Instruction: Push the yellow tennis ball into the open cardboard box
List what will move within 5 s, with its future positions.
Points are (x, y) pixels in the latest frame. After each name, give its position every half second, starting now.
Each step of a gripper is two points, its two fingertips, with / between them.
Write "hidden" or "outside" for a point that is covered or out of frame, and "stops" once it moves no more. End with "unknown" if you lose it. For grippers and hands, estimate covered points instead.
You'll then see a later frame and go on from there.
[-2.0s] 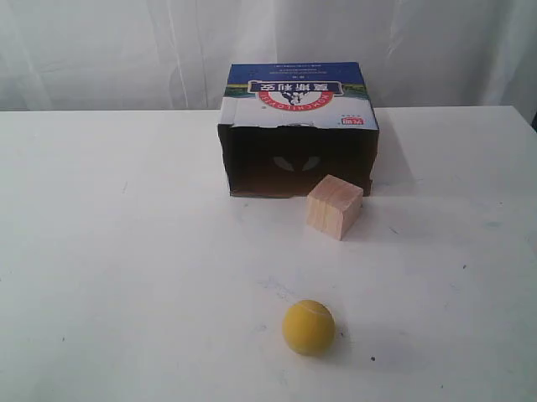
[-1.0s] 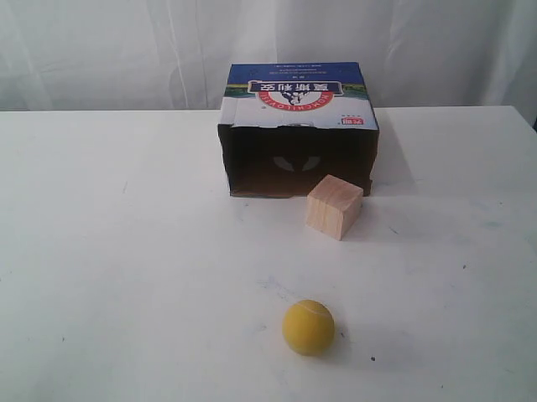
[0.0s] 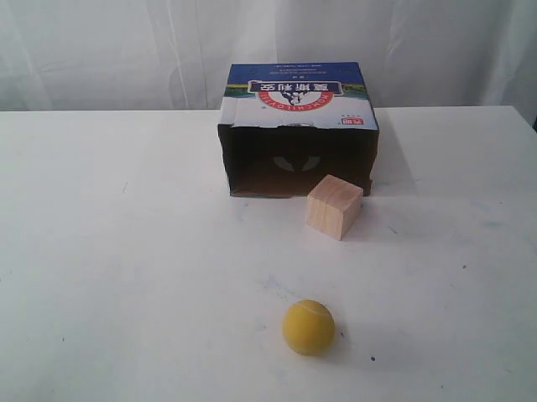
yellow tennis ball: (309, 327) (309, 327) (309, 327) (309, 327) (309, 327) (309, 327) (309, 327) (309, 327) (304, 324) (294, 317) (284, 310)
robot's right gripper: outside (534, 247)/(534, 247) (451, 255)/(451, 255) (345, 283)/(345, 283) (299, 310)/(299, 310) (296, 323)/(296, 323) (294, 318)/(294, 318) (298, 314)/(298, 314) (303, 311)/(303, 311) (280, 274)/(280, 274) (276, 307)/(276, 307)

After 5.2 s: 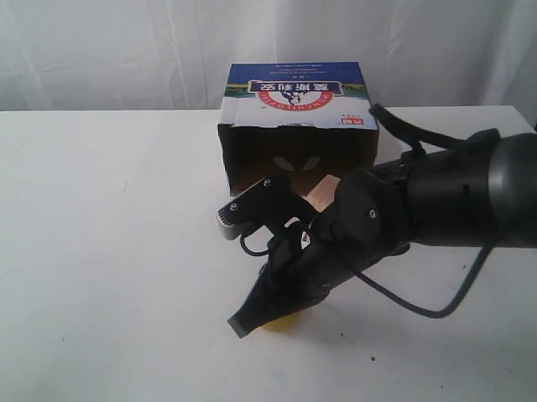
yellow tennis ball: (280, 307) (274, 300) (281, 293) (284, 293) (275, 286) (263, 284) (245, 279) (221, 270) (191, 256) (156, 244) (137, 241)
robot's right gripper: (268, 301)/(268, 301) (257, 283)/(257, 283) (263, 265)/(263, 265) (280, 280)/(280, 280) (261, 249)/(261, 249) (268, 245)/(268, 245) (249, 257)/(249, 257) (235, 287)/(235, 287) (221, 255)/(221, 255) (136, 199)/(136, 199) (118, 245)/(118, 245)

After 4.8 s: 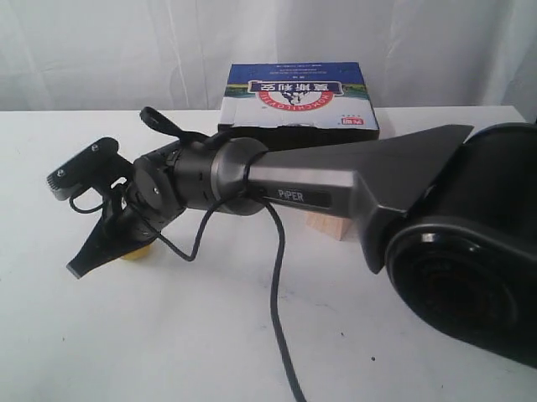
yellow tennis ball: (133, 240) (145, 241) (167, 236) (181, 237) (196, 236) (210, 233) (204, 248) (199, 265) (289, 184) hidden hidden
robot's right gripper: (114, 240)/(115, 240) (138, 246)/(138, 246) (124, 193)/(124, 193) (157, 228)/(157, 228) (192, 218)/(192, 218) (221, 201)/(221, 201) (157, 206)/(157, 206) (173, 282)/(173, 282) (271, 57)/(271, 57) (221, 157)/(221, 157) (240, 168)/(240, 168)

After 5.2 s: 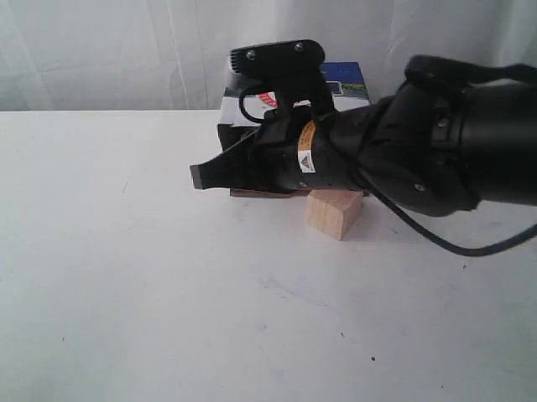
robot's right gripper: (236, 160)/(236, 160) (321, 188)/(321, 188) (499, 240)/(499, 240) outside outside outside outside outside outside outside outside

